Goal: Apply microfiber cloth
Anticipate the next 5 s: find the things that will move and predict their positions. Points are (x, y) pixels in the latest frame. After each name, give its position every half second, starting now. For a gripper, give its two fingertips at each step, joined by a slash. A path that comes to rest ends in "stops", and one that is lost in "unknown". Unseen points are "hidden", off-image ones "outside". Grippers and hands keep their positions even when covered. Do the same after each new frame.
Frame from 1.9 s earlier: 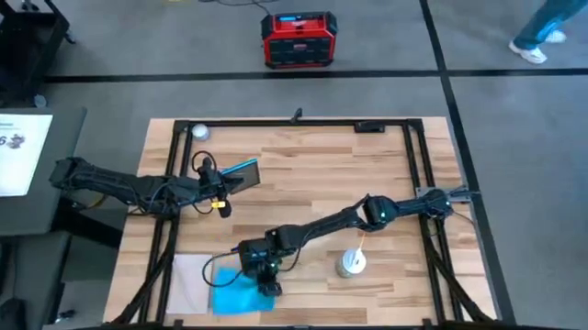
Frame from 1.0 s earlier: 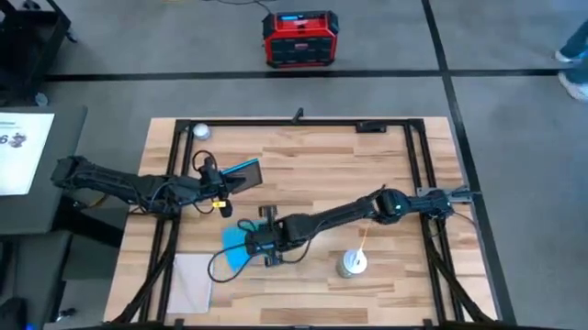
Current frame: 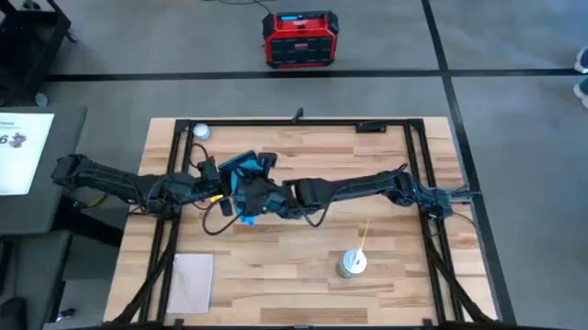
blue microfiber cloth: (249, 191) (250, 186) (250, 185) (277, 182) (261, 193) (261, 191) (254, 191) (251, 191) (257, 186) (264, 181) (263, 179)
right gripper: (240, 184)/(239, 188) (242, 181)/(241, 184) (240, 179)/(239, 182) (266, 181)/(266, 184) (257, 187)/(255, 191) (255, 182)/(253, 185) (251, 180)/(249, 184) (250, 180)/(248, 184) (253, 176)/(251, 179) (258, 170)/(257, 174) (259, 168)/(257, 172)

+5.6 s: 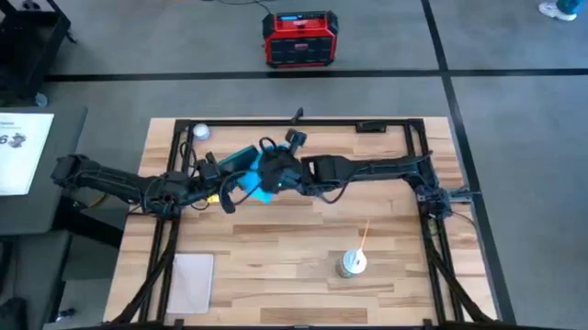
blue microfiber cloth: (261, 176) (280, 203) (276, 239) (275, 250) (271, 252) (266, 253) (263, 253) (264, 251) (265, 247) stops
right gripper: (260, 165)/(258, 169) (275, 197)/(275, 201) (276, 229)/(277, 233) (280, 238)/(281, 241) (278, 239)/(279, 243) (274, 240)/(275, 244) (271, 240)/(272, 244) (269, 233)/(269, 240) (275, 217)/(276, 228) (319, 220)/(317, 231) (361, 240)/(355, 251)

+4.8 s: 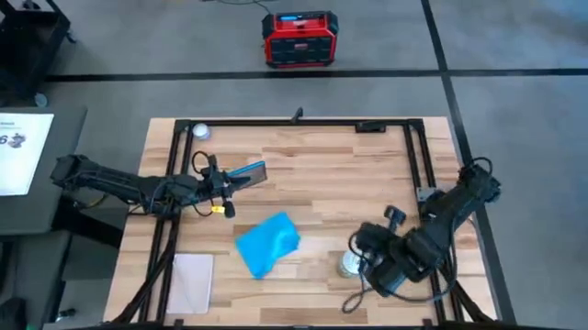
tablet with teal case: (247, 176) (247, 176) (247, 176) (248, 177) (248, 177) (248, 177) (248, 180) (252, 182) (264, 180) (271, 203) (270, 214)
white-topped can with straw: (351, 262) (351, 262) (350, 262) (336, 255) (323, 249) (314, 247) (307, 244) stops
left gripper: (249, 176)/(252, 180) (249, 176)/(252, 180) (249, 176)/(252, 180) (250, 177)/(252, 181) (250, 177)/(252, 181) (250, 177)/(252, 181) (250, 176)/(252, 181) (253, 177)/(254, 181) (264, 177)/(265, 181) (272, 200)/(271, 204) (271, 212)/(269, 215)
right gripper: (355, 235)/(350, 244) (369, 247)/(363, 261) (357, 250)/(352, 267) (342, 242)/(337, 260) (328, 237)/(327, 256) (318, 236)/(319, 254) (313, 231)/(314, 249) (327, 222)/(329, 233) (338, 220)/(339, 224) (340, 216)/(341, 220) (307, 224)/(308, 227)

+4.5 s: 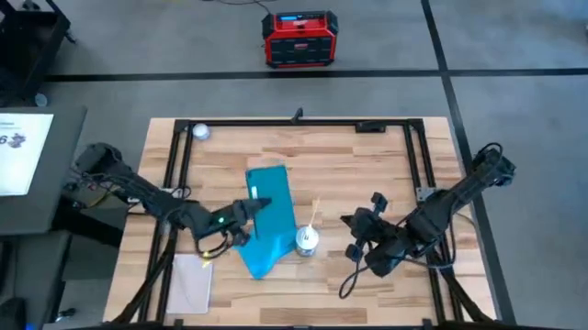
tablet with teal case: (271, 203) (270, 214) (269, 218) (269, 219) (269, 218) (268, 218) (268, 218) (269, 217) (273, 211) (277, 206) (284, 201)
left gripper: (272, 200)/(271, 204) (271, 212)/(269, 215) (270, 217)/(268, 220) (270, 217)/(268, 221) (271, 216)/(269, 220) (271, 215)/(269, 219) (270, 215)/(268, 219) (270, 215)/(268, 218) (270, 208)/(268, 214) (265, 200)/(265, 212) (262, 189)/(265, 199)
right gripper: (340, 216)/(341, 220) (307, 224)/(308, 227) (293, 227)/(293, 233) (291, 228)/(291, 237) (291, 229)/(291, 239) (289, 216)/(287, 226) (277, 219)/(278, 223) (275, 219)/(276, 222) (278, 214)/(279, 217) (282, 209)/(283, 212) (290, 205)/(291, 205)

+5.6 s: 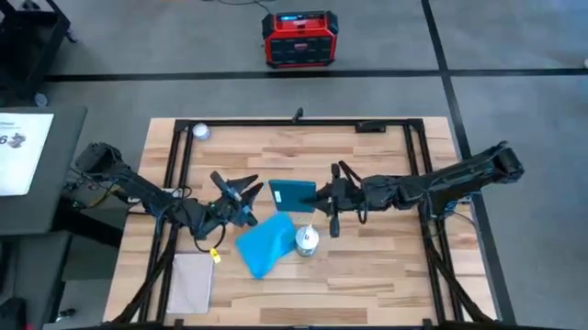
tablet with teal case: (293, 196) (317, 181) (333, 176) (333, 173) (328, 172) (329, 169) (328, 177) (325, 183) (326, 186) stops
left gripper: (258, 175)/(264, 183) (265, 189)/(267, 193) (274, 203)/(274, 207) (283, 206)/(283, 210) (298, 207)/(296, 211) (307, 204)/(305, 209) (308, 207)/(306, 212) (320, 207)/(316, 214) (323, 204)/(321, 210) stops
right gripper: (300, 201)/(301, 197) (324, 187)/(325, 183) (337, 183)/(340, 179) (335, 180)/(337, 176) (330, 178)/(333, 174) (331, 174)/(334, 171) (329, 185)/(332, 181) (326, 191)/(329, 187) (326, 195)/(329, 191) stops

